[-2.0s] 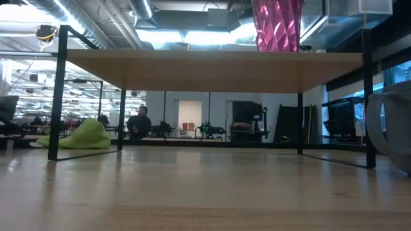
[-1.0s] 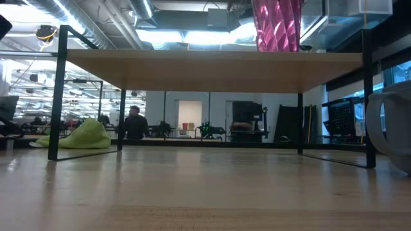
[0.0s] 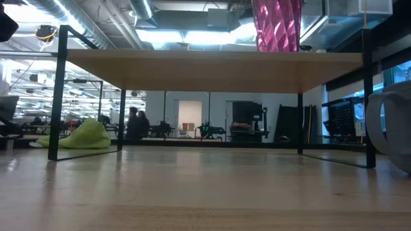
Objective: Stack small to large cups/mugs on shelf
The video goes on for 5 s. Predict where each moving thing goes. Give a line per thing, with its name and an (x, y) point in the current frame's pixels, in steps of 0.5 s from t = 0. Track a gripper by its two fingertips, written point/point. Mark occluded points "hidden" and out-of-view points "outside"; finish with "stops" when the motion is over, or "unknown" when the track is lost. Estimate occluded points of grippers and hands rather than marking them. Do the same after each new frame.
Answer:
teal mug with white handle: hidden hidden (2, 14) (30, 6) (102, 5) (168, 13) (199, 16) (217, 16) (210, 16) (203, 17) (201, 17)
left gripper: outside outside outside outside outside outside (182, 12)/(194, 3) (187, 10)/(199, 2) (182, 12)/(194, 3) (175, 15)/(187, 5) (173, 15)/(186, 6)

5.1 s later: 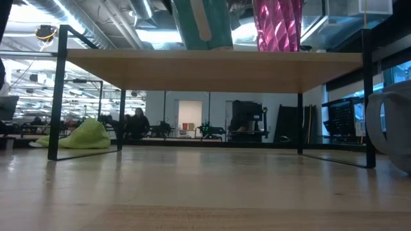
teal mug with white handle: (201, 17) (200, 17) (199, 17) (203, 18) (206, 19) (206, 19) (207, 19) (207, 19) (213, 19) stops
left gripper: (173, 15)/(186, 6) (172, 16)/(185, 6) (172, 17)/(184, 7) (175, 21)/(188, 10) (179, 24)/(191, 12) (178, 25)/(191, 14) (180, 23)/(192, 14) (180, 22)/(194, 13) outside outside outside

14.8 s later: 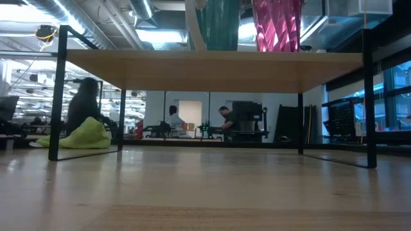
gray mug: hidden hidden hidden hidden (144, 89) (20, 115) (10, 113) (17, 113) (14, 113) stops
right gripper: outside outside outside outside (269, 48)/(259, 33) (277, 50)/(267, 35) (285, 40)/(271, 14) (293, 42)/(274, 3) (301, 48)/(284, 7) (306, 48)/(290, 9) (318, 54)/(302, 19)

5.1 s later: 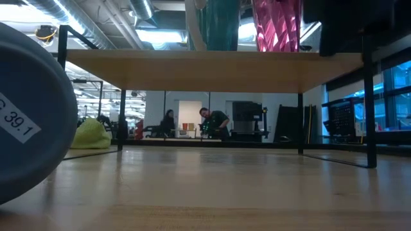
gray mug: (13, 113) (22, 104) (73, 9) (123, 8) (135, 13) (130, 21) (138, 23) stops
left gripper: outside outside outside outside outside (147, 14)/(159, 16) (154, 19)/(165, 21) (154, 15)/(166, 16) (149, 9)/(167, 10) (144, 3)/(171, 4) outside
right gripper: (321, 55)/(305, 22) (338, 61)/(324, 31) outside outside outside outside outside outside outside outside outside

